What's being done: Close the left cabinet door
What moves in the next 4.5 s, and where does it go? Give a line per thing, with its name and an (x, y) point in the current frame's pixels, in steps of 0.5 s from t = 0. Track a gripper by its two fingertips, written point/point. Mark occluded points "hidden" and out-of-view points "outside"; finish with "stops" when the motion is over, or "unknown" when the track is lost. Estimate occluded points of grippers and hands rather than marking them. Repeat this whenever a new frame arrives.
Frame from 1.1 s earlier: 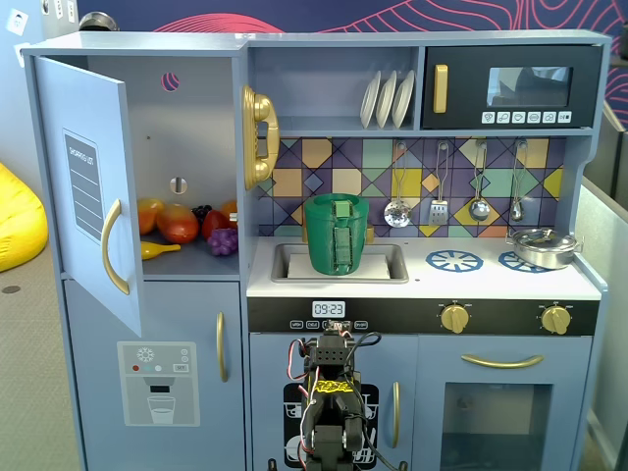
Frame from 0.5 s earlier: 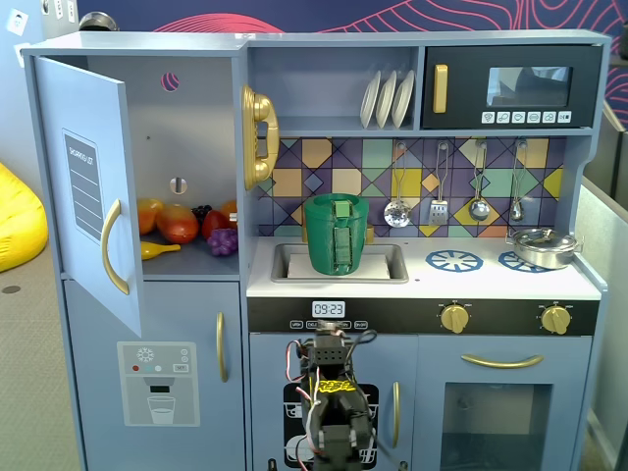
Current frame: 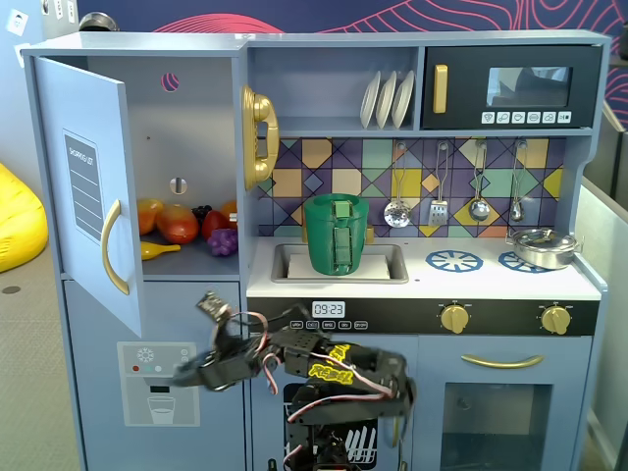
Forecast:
blue cabinet door with shopping list: (90, 188) (90, 188) (90, 188) (98, 184) (119, 174) (139, 164) stops
black robot gripper: (178, 369)/(173, 382) (124, 352)/(119, 365) (71, 334)/(66, 349) (62, 310)/(56, 324) (120, 275)/(110, 286) (178, 239)/(164, 248) (182, 250)/(170, 257) (286, 299)/(276, 303) (336, 345)/(328, 345) (340, 356)/(332, 356)

